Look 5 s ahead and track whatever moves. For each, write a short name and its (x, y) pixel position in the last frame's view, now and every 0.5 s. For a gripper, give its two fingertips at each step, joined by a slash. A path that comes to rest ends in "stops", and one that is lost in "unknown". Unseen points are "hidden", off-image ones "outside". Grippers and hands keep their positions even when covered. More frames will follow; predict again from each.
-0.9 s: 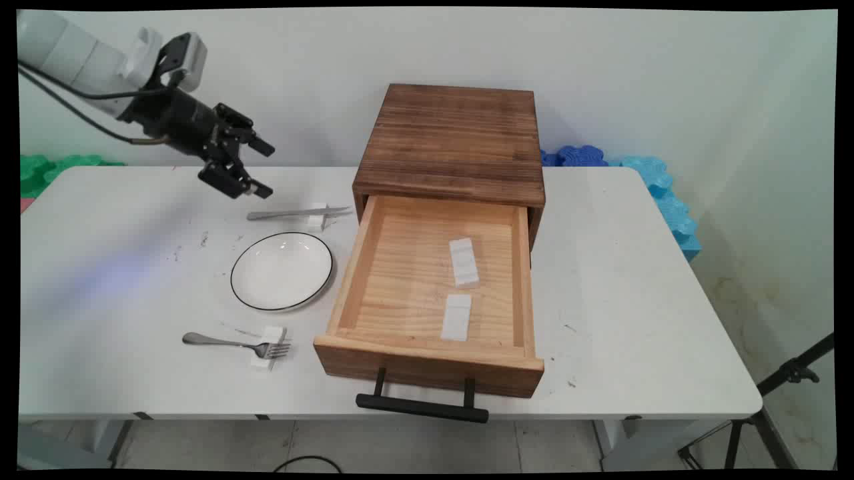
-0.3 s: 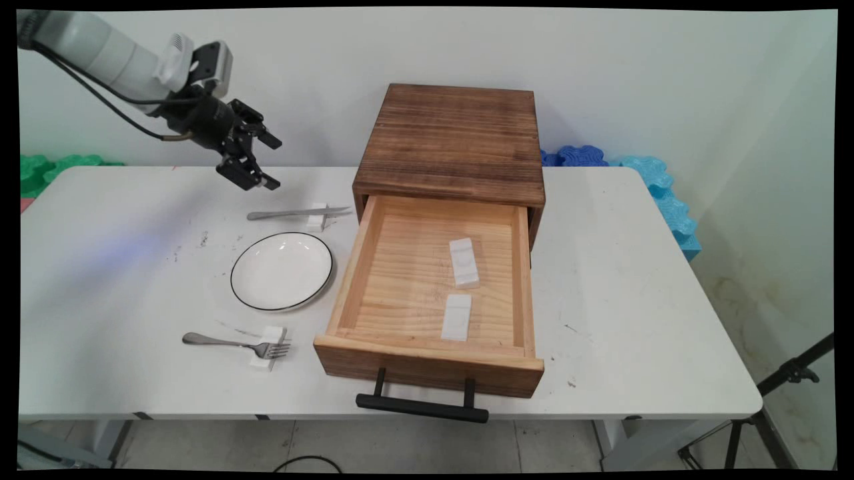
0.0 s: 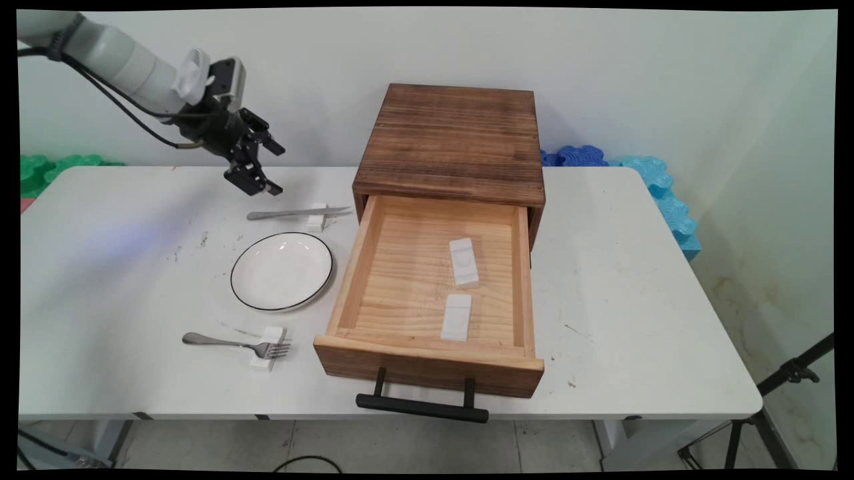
silver table knife: (299, 212) (299, 212) (299, 212) (299, 212) (299, 211) (299, 210) (299, 208) (295, 206) (288, 202) (276, 193) (270, 185)
black robot gripper: (280, 191)/(283, 151) (284, 203)/(289, 164) (289, 210)/(293, 172) (292, 214)/(296, 178) (293, 215)/(297, 185) (295, 215)/(298, 194) (297, 214)/(300, 203) (293, 211)/(296, 203) (287, 207)/(290, 199) (276, 199)/(278, 190) (269, 192)/(273, 182)

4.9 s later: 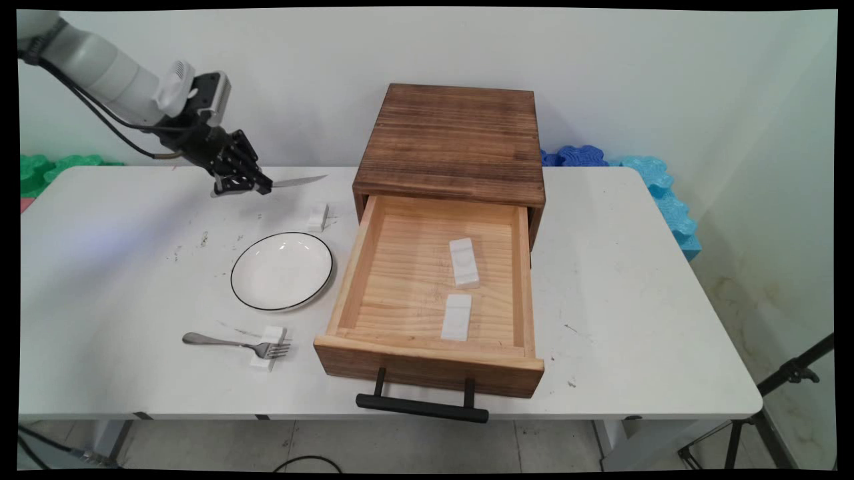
silver table knife: (268, 185) (285, 182) (325, 179) (367, 181) (400, 189) (430, 198) (444, 213) (451, 227) (452, 238) (452, 245) (451, 255)
black robot gripper: (267, 192)/(271, 183) (284, 189)/(288, 179) (320, 187)/(324, 176) (361, 189)/(365, 178) (395, 197)/(398, 187) (426, 206)/(429, 197) (442, 221)/(443, 212) (448, 235)/(450, 224) (452, 245)/(452, 236) (452, 252)/(452, 243) (453, 259)/(452, 246)

